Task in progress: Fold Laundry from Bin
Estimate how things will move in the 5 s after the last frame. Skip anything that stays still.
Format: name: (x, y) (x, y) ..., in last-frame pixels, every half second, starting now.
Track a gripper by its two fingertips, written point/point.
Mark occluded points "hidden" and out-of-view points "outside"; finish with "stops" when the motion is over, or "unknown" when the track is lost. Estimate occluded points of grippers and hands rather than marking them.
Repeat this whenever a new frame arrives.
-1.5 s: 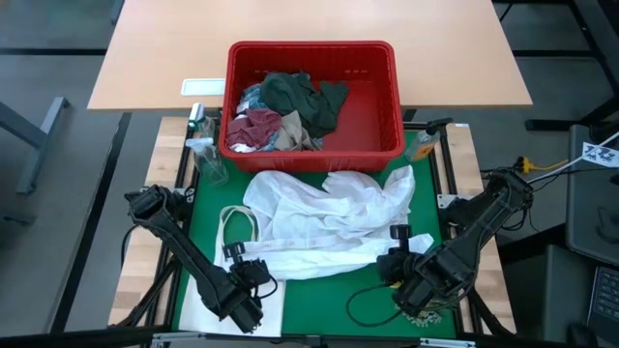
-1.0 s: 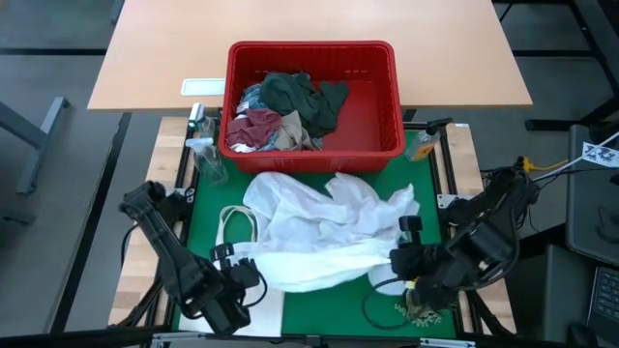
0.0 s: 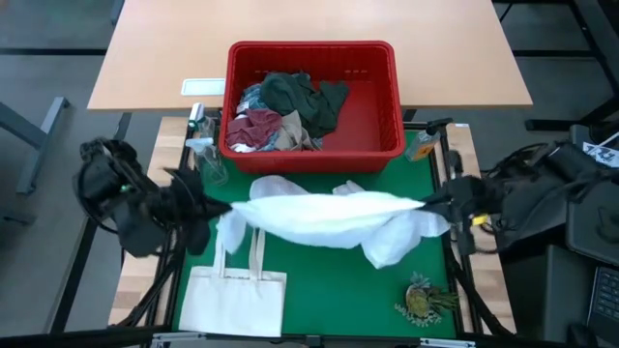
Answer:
white button-up shirt: (331, 217) (325, 190) (319, 162) (314, 141) (346, 172) (368, 187) stops
robot's left gripper: (233, 208)/(233, 208) (236, 151)/(236, 151) (233, 104)/(233, 104) (215, 77)/(215, 77) (211, 108)/(211, 108) (246, 140)/(246, 140) (277, 173)/(280, 181) (314, 200)/(316, 208) (332, 202)/(333, 210) (332, 199)/(334, 207) (326, 191)/(329, 198)
robot's right gripper: (412, 205)/(412, 205) (425, 142)/(425, 142) (423, 96)/(423, 96) (414, 75)/(414, 75) (430, 105)/(430, 105) (417, 117)/(417, 117) stops

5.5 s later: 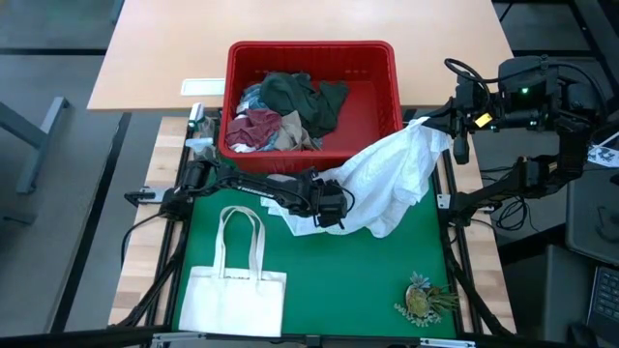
white button-up shirt: (368, 188) (368, 188) (367, 188) (350, 176) (334, 165) (322, 160) (328, 175) (334, 191) (320, 215) (307, 237) (298, 253)
robot's left gripper: (325, 187)/(329, 194) (326, 191)/(326, 191) (307, 189)/(307, 189) (277, 157)/(277, 157) (233, 108)/(233, 108) (210, 70)/(210, 70) (227, 104)/(227, 104) (225, 184)/(225, 184) (205, 242)/(205, 242) (182, 300)/(182, 300) (182, 333)/(182, 333)
robot's right gripper: (417, 120)/(417, 120) (417, 120)/(417, 120) (417, 120)/(417, 120) (417, 127)/(417, 127) (413, 111)/(413, 111) (414, 76)/(414, 76) (421, 111)/(421, 111) (422, 144)/(422, 144) (380, 220)/(380, 220) (382, 280)/(382, 280) (378, 316)/(378, 316)

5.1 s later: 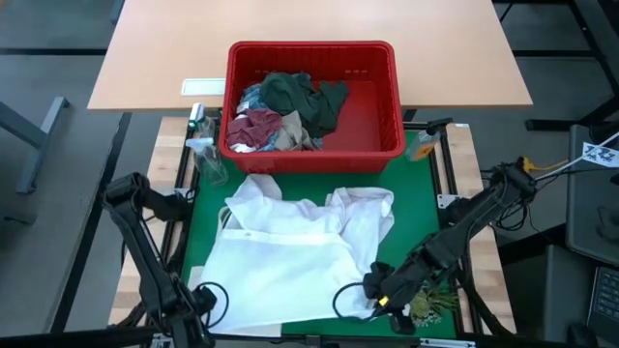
robot's left gripper: (182, 335)/(182, 335) (184, 335)/(184, 335) (180, 332)/(184, 338) (220, 314)/(224, 320) (261, 280)/(264, 286) (286, 272)/(289, 278) (282, 281)/(284, 288) stops
robot's right gripper: (376, 319)/(376, 319) (375, 320)/(375, 320) (374, 330)/(371, 322) (385, 335)/(381, 324) (401, 283)/(398, 272) (380, 259)/(379, 250) (380, 243)/(382, 235) (413, 231)/(418, 224) (398, 239)/(401, 232) (382, 254)/(384, 247) (394, 256)/(398, 249)

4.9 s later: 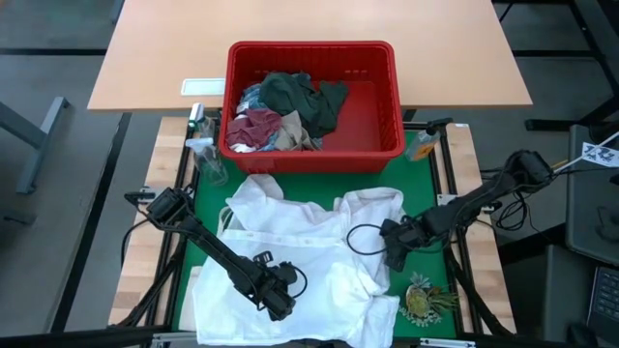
robot's left gripper: (280, 282)/(282, 288) (262, 280)/(264, 286) (265, 282)/(267, 289) (321, 280)/(323, 287) (359, 258)/(360, 267) (375, 264)/(374, 278) (378, 266)/(377, 279) (369, 260)/(367, 272) (360, 260)/(359, 268) (356, 258)/(356, 259) (361, 251)/(361, 251)
robot's right gripper: (390, 254)/(393, 247) (420, 245)/(424, 237) (419, 239)/(422, 231) (407, 245)/(408, 236) (406, 256)/(406, 246) (417, 276)/(414, 266) (414, 279)/(411, 268) stops

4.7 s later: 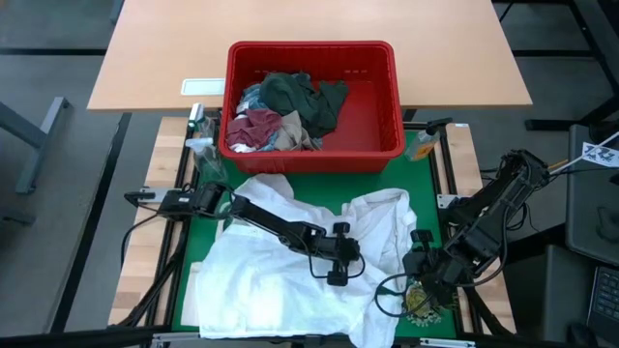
robot's left gripper: (357, 258)/(357, 258) (357, 236)/(357, 236) (328, 231)/(328, 231) (315, 231)/(315, 231) (316, 232)/(316, 232) (318, 232)/(318, 232) (318, 233)/(318, 233) (318, 233)/(318, 233) (319, 232)/(319, 232) (328, 232)/(330, 238) (298, 275)/(299, 282)
robot's right gripper: (414, 279)/(411, 268) (411, 280)/(408, 269) (409, 279)/(407, 268) (397, 274)/(394, 264) (385, 272)/(382, 263) (374, 266)/(372, 257) (372, 265)/(369, 256) (369, 265)/(366, 256) (371, 258)/(371, 258) (380, 266)/(380, 266) (413, 280)/(413, 280)

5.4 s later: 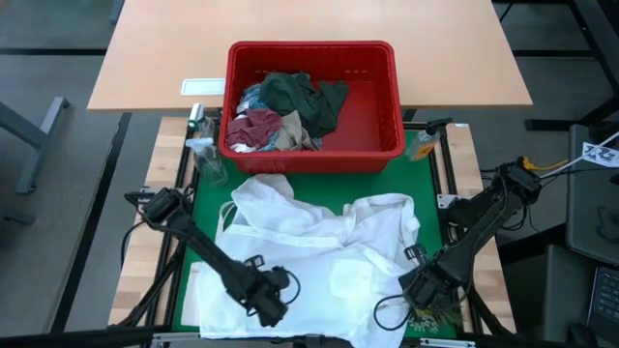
white button-up shirt: (310, 267) (314, 268) (314, 268) (323, 262) stops
cream canvas tote bag: (236, 279) (239, 279) (239, 279) (250, 280) stops
robot's left gripper: (269, 287)/(272, 293) (255, 295)/(257, 301) (260, 302)/(262, 309) (268, 304)/(270, 311) (270, 308)/(271, 315) (261, 327)/(264, 336) (256, 335)/outside (257, 330)/(258, 343) stops
robot's right gripper: (424, 283)/(424, 283) (435, 285)/(435, 285) (436, 287)/(434, 283) (464, 269)/(462, 260) (467, 273)/(465, 263) (429, 297)/(426, 286) (421, 308)/(417, 298) (414, 318)/(410, 308) (418, 344)/(411, 333) (412, 339)/(405, 330) (410, 335)/(403, 327)

